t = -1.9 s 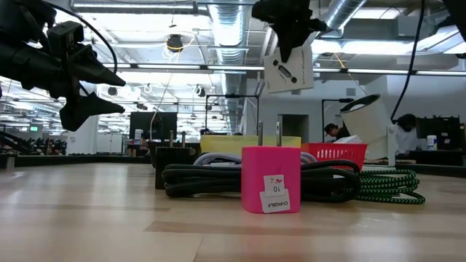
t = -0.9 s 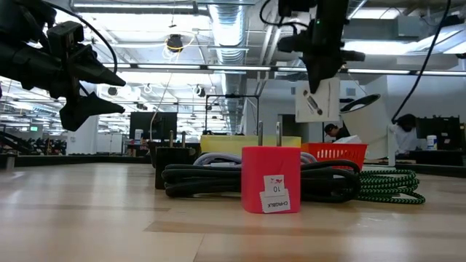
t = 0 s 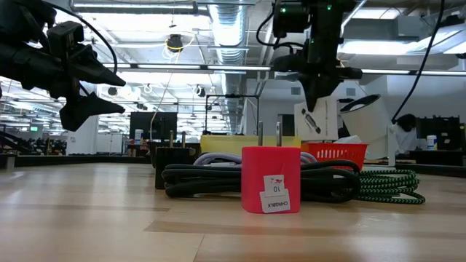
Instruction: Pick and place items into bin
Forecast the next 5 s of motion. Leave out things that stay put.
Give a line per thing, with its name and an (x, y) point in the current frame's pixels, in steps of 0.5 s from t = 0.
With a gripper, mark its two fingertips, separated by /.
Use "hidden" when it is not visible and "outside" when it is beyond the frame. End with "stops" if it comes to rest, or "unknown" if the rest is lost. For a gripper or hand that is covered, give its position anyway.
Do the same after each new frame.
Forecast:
white product box: (316, 119) (316, 119) (304, 140) stops
robot's left gripper: (123, 110)/(124, 87) (123, 110)/(124, 87) (123, 110)/(124, 87) (123, 110)/(124, 87) (123, 110)/(124, 87) (123, 110)/(124, 87) (123, 110)/(124, 87) (127, 106)/(128, 89) (119, 88)/(95, 79) (123, 77)/(102, 60) (124, 57)/(101, 35)
robot's right gripper: (311, 111)/(315, 111) (310, 111)/(316, 112) (307, 111)/(319, 111) (300, 105)/(307, 106) (298, 78)/(302, 82) (301, 25)/(304, 37) (312, 64)/(314, 68) (373, 82)/(369, 84) (370, 73)/(369, 77) (345, 83)/(347, 85) (340, 106)/(341, 102)

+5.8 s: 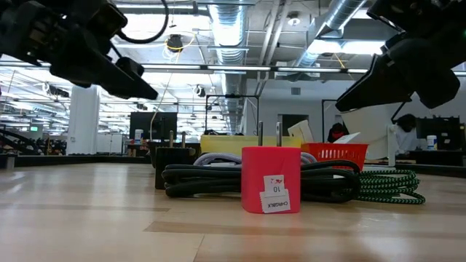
robot's left gripper: (157, 95)/(137, 85) (184, 109)/(164, 100) (185, 128)/(164, 120) (184, 129)/(163, 122) (186, 130)/(166, 124) (189, 146)/(169, 142) (189, 145)/(170, 141) (189, 147)/(170, 141) (190, 144)/(170, 139) (188, 142)/(166, 136) (190, 143)/(170, 138)
robot's right gripper: (336, 107)/(338, 104) (341, 115)/(341, 112) (345, 120)/(344, 116) stops

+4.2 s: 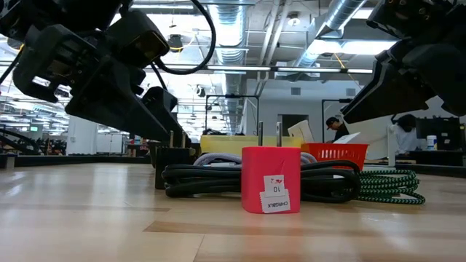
black wall charger: (173, 167) (173, 167) (173, 167) (173, 167) (174, 163) (176, 144) (178, 124) (180, 108) (183, 108) (185, 109) (186, 109)
robot's left gripper: (189, 143)/(167, 137) (188, 143)/(166, 137) (190, 143)/(171, 138) (195, 162)/(174, 160) (193, 164)/(175, 163) (192, 160)/(180, 158) (194, 147)/(182, 145) (192, 92)/(186, 93) (188, 82)/(191, 86) (189, 101)/(193, 104) (190, 104)/(195, 106)

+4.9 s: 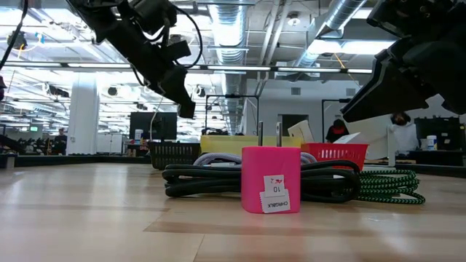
robot's left gripper: (189, 105)/(193, 107) (190, 103)/(196, 105) (191, 111)/(197, 112) (205, 94)/(202, 88) (207, 66)/(203, 53) (245, 72)/(244, 51) (274, 69)/(284, 39) (289, 86)/(316, 59) (295, 107)/(329, 91) (279, 138)/(309, 132) (287, 163)/(315, 164)
robot's right gripper: (344, 119)/(343, 115) (344, 119)/(343, 115) (344, 119)/(343, 115) (344, 119)/(343, 115) (343, 118)/(342, 114) (357, 132)/(353, 128) (386, 129)/(377, 125) (414, 128)/(401, 124) (440, 129)/(422, 124) stops

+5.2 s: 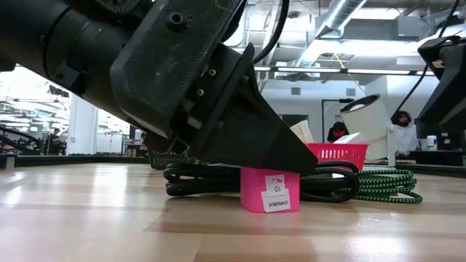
pink wall charger: (270, 178) (268, 176) (270, 171) (293, 140) (301, 95) (258, 39) (223, 7) (212, 45) (201, 82) (189, 102) (180, 116)
robot's left gripper: (285, 168)/(312, 170) (287, 170)/(307, 171) (293, 157)/(315, 156) (316, 126)/(341, 119) (322, 81)/(350, 74) (267, 6)/outside outside (225, 47)/(232, 50) (209, 82)/(214, 88) (196, 100)/(201, 105) (189, 117)/(194, 122)
robot's right gripper: (442, 129)/(423, 124) (442, 130)/(423, 125) (442, 130)/(423, 125) (442, 130)/(423, 125) (442, 130)/(423, 125) (442, 130)/(423, 125) (442, 130)/(423, 125) (442, 131)/(423, 125) (438, 133)/(420, 127) (417, 134)/(404, 128) (396, 135)/(386, 130)

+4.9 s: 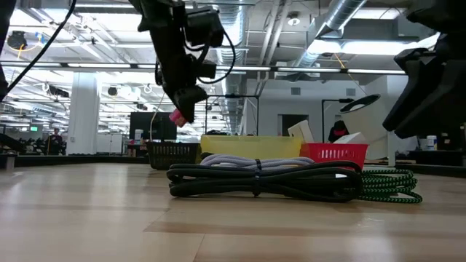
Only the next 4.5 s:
robot's left gripper: (187, 116)/(192, 121) (196, 116)/(201, 121) (201, 116)/(206, 121) (205, 78)/(212, 81) (172, 62)/(178, 65) (173, 60)/(168, 58) (194, 71)/(188, 72) (199, 87)/(185, 83) (216, 124)/(204, 124) (229, 117)/(222, 118)
robot's right gripper: (396, 135)/(386, 130) (397, 135)/(386, 130) (396, 134)/(386, 129) (391, 106)/(380, 108) (339, 97)/(335, 101) (322, 122)/(321, 123) (338, 145)/(336, 143) (348, 157)/(346, 154) (361, 164)/(358, 160) (361, 163)/(358, 160)

